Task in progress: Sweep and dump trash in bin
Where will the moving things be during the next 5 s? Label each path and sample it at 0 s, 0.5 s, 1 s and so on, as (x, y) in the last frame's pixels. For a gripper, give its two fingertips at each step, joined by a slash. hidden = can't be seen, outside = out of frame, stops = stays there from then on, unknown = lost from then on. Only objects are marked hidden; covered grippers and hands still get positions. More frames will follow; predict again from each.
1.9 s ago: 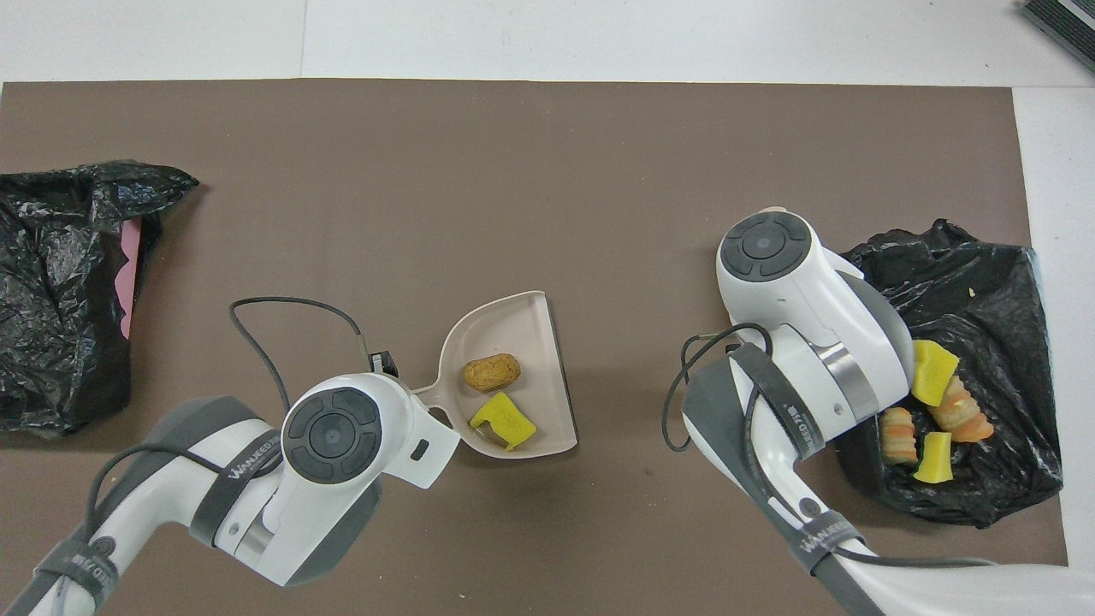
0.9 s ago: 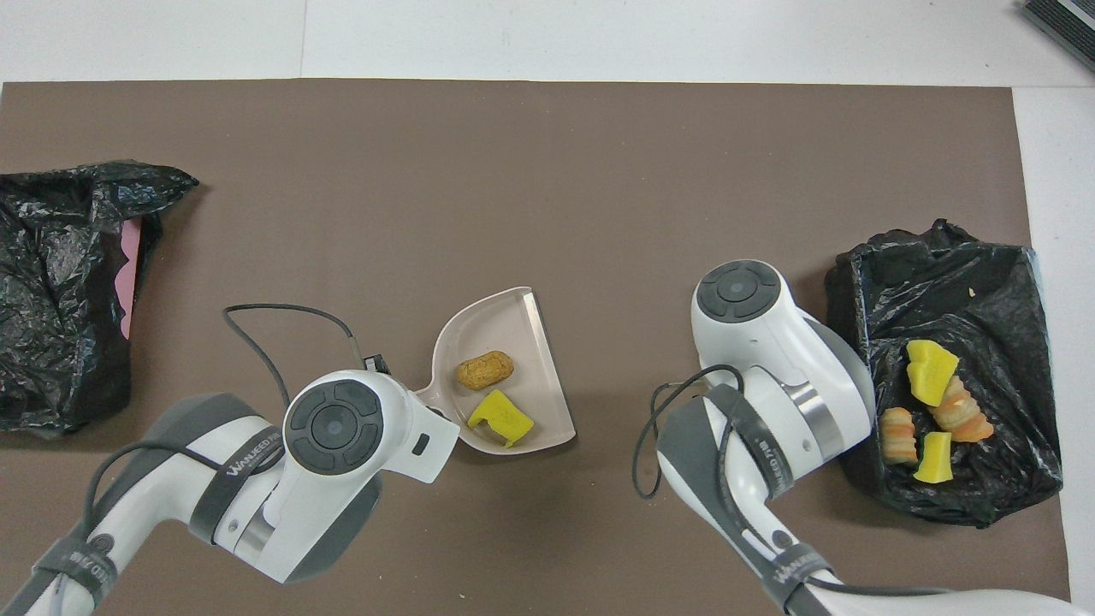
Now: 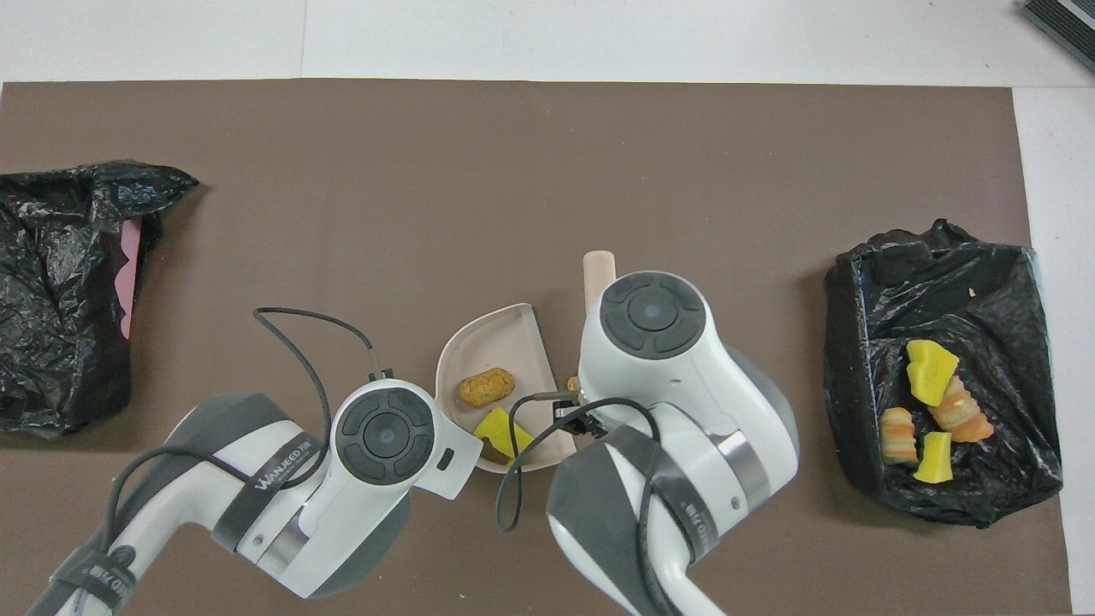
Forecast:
beige dustpan: (484, 395) (491, 402) (498, 404) (497, 398) (478, 368) (400, 301) (377, 284) (208, 252) (73, 281) (0, 300) (0, 299)
beige hand brush: (607, 356) (650, 332) (624, 403) (582, 430) (585, 412) (582, 469) (576, 491) (526, 541) (523, 561) (528, 565) (532, 557)
brown toy nugget: (486, 387) (493, 392) (498, 394) (486, 387) (464, 356) (384, 289) (364, 272) (197, 243) hidden hidden hidden
yellow sponge piece: (503, 433) (511, 440) (517, 441) (515, 436) (493, 407) (409, 344) (388, 328) (221, 303) hidden hidden hidden
striped toy croissant piece: (592, 382) (592, 382) (575, 388) (538, 399) (517, 366) (436, 306) (417, 290) (250, 263) (89, 292) (0, 313) hidden
robot's left gripper: (398, 436)/(393, 414) (410, 439)/(405, 418) (410, 438)/(405, 417) (407, 421)/(402, 400) (373, 382)/(368, 361) (287, 323)/(283, 301) (188, 280)/(185, 257) (37, 293)/(34, 268) outside outside outside
robot's right gripper: (621, 431)/(601, 431) (703, 408)/(685, 411) (648, 479)/(630, 485) (609, 494)/(591, 499) (629, 470)/(610, 474) (610, 555)/(589, 559) (571, 602)/(551, 604) outside outside outside (546, 614)/outside

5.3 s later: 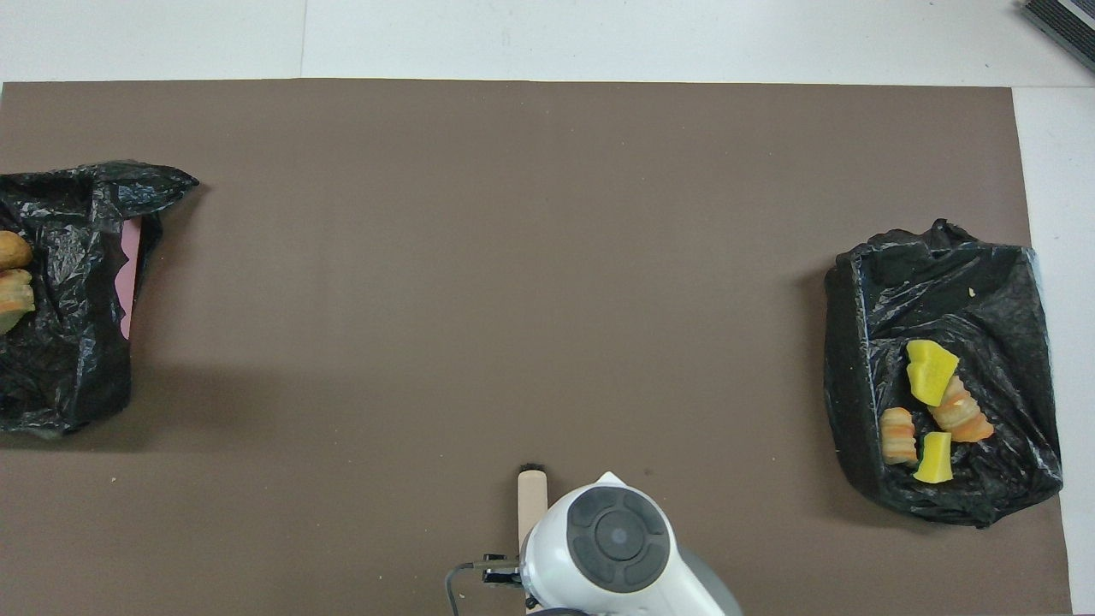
beige dustpan: hidden hidden hidden (135, 276) (248, 258) (363, 245) (464, 256) (518, 277) stops
robot's left gripper: outside outside outside (63, 355)/(38, 337) (283, 350)/(256, 345) (451, 340)/(426, 339) (531, 350)/(501, 349) (486, 289)/(419, 297) (326, 236)/(254, 243) (191, 262)/(110, 260) (146, 288)/(53, 283)
robot's right gripper: (568, 575)/(515, 573) (697, 489)/(626, 488) (814, 416)/(721, 415) (861, 383)/(766, 380) (944, 331)/(845, 321) (966, 313)/(867, 300) (1006, 318)/(907, 303) (1010, 318)/(911, 303) stops

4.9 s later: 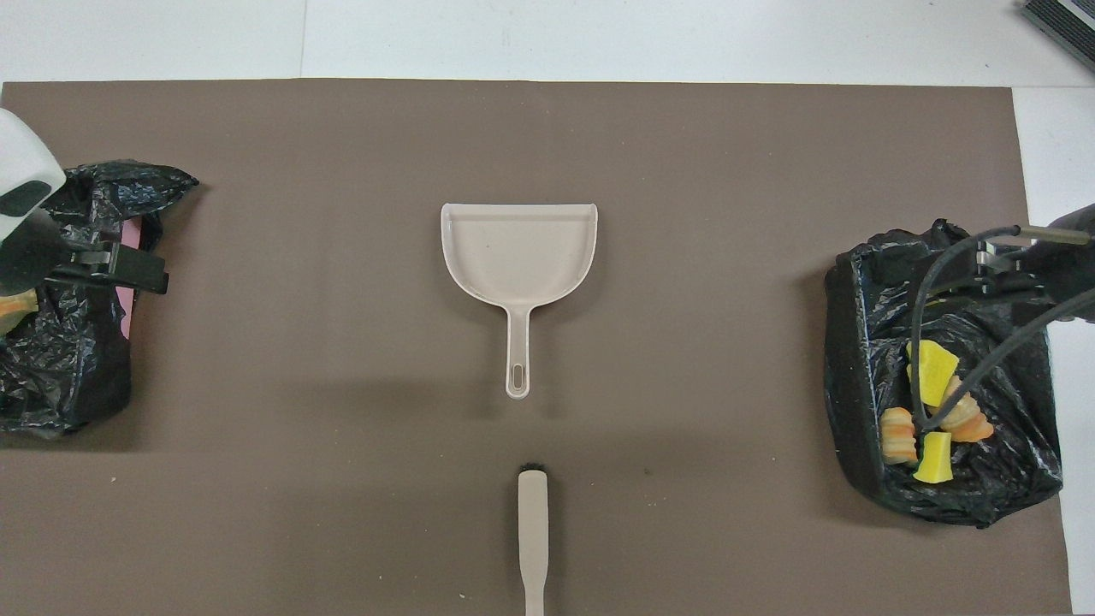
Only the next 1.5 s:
robot's left gripper: (160, 281)/(71, 276) (134, 295)/(37, 288) stops

